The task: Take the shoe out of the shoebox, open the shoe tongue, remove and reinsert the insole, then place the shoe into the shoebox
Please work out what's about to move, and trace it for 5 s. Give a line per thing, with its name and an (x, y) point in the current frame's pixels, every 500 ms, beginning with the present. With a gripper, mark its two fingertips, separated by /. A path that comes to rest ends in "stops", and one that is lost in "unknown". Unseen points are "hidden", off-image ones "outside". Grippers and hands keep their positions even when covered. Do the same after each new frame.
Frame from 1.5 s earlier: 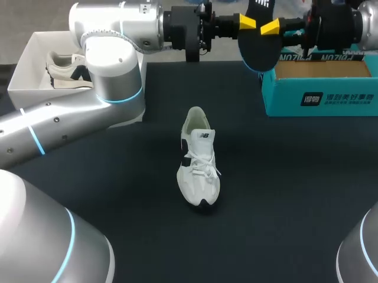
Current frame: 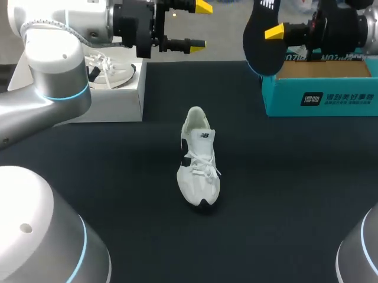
black insole: (264, 33) (260, 34) (256, 36) (252, 37) (249, 47) (246, 50) (238, 49) (228, 39) (222, 37) (213, 42) (206, 45)
robot's left gripper: (211, 12)/(206, 43) (192, 23)/(185, 55) (150, 44)/(139, 75) (96, 67)/(85, 94) (80, 58)/(70, 82) (78, 51)/(69, 75) (80, 49)/(71, 73) stops
robot's right gripper: (265, 37)/(265, 38) (265, 37)/(265, 39) (259, 38)/(259, 39) (252, 40)/(252, 42) (250, 48)/(250, 50) (248, 51)/(248, 52) (240, 46)/(240, 48) (227, 37)/(227, 38) (227, 36)/(227, 37) (212, 49)/(213, 49) (209, 49)/(210, 50)

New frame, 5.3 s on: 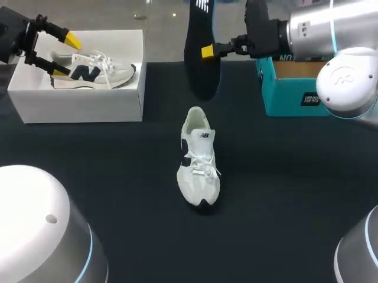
black insole: (203, 46) (190, 52) (187, 59) (185, 68) (184, 78) (182, 83) (178, 81) (181, 76) (191, 72) (204, 79) (205, 88)
robot's right gripper: (203, 53)/(204, 53) (190, 64)/(191, 64) (187, 73)/(188, 73) (186, 74)/(187, 74) (185, 90)/(186, 89) (184, 98)/(184, 97) (179, 86)/(179, 86) (181, 97)/(182, 96) (191, 82)/(192, 82) (205, 91)/(206, 91) (206, 98)/(207, 97)

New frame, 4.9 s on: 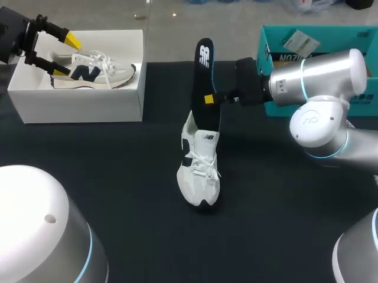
black insole: (205, 88) (203, 84) (201, 79) (199, 76) (197, 78) (194, 81) (195, 88) (198, 98) (202, 105) (202, 108) (202, 111)
robot's right gripper: (206, 100)/(207, 100) (202, 88)/(203, 87) (204, 99)/(205, 98) (198, 87)/(199, 86) (194, 87)/(194, 87) (194, 91)/(195, 91) (195, 97)/(195, 97) (199, 107)/(200, 107) (203, 116)/(203, 116) (203, 120)/(204, 120) (203, 120)/(204, 119)

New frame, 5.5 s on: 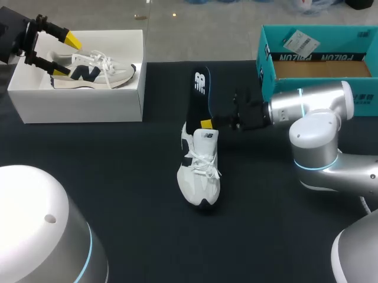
black insole: (200, 117) (200, 121) (198, 122) (199, 124) (198, 125) (198, 127) (198, 130) (198, 130) (198, 132) (201, 140) (200, 141)
robot's right gripper: (202, 125)/(202, 125) (202, 130)/(202, 130) (198, 125)/(202, 120) (201, 127)/(202, 126) (201, 128)/(203, 126) (203, 125)/(204, 125) (205, 131)/(206, 130) (201, 123)/(204, 119) (202, 122)/(202, 122) (204, 131)/(205, 130) (198, 121)/(201, 117)

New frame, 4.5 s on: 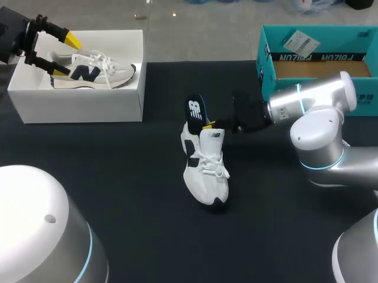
black insole: (201, 140) (200, 141) (200, 145) (201, 149) (201, 151) (201, 155) (201, 155) (201, 157) stops
robot's right gripper: (204, 131)/(205, 130) (198, 121)/(201, 117) (200, 125)/(200, 124) (200, 127)/(202, 124) (195, 118)/(197, 116) (200, 127)/(201, 127) (199, 126)/(201, 123) (198, 123)/(199, 120) (199, 129)/(199, 128) (196, 129)/(199, 124) (195, 128)/(199, 124)

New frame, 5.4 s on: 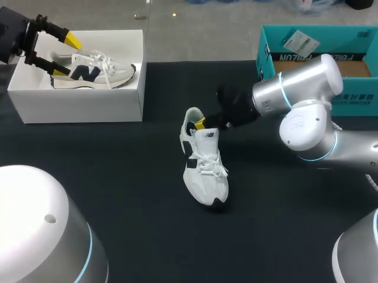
robot's right gripper: (197, 127)/(197, 127) (195, 128)/(198, 124) (194, 129)/(206, 114) (203, 119)/(208, 115) (205, 116)/(205, 116) (199, 122)/(199, 122) (196, 121)/(196, 121) (194, 126)/(194, 126) (196, 134)/(196, 134) (195, 134)/(195, 134) (200, 131)/(200, 131)

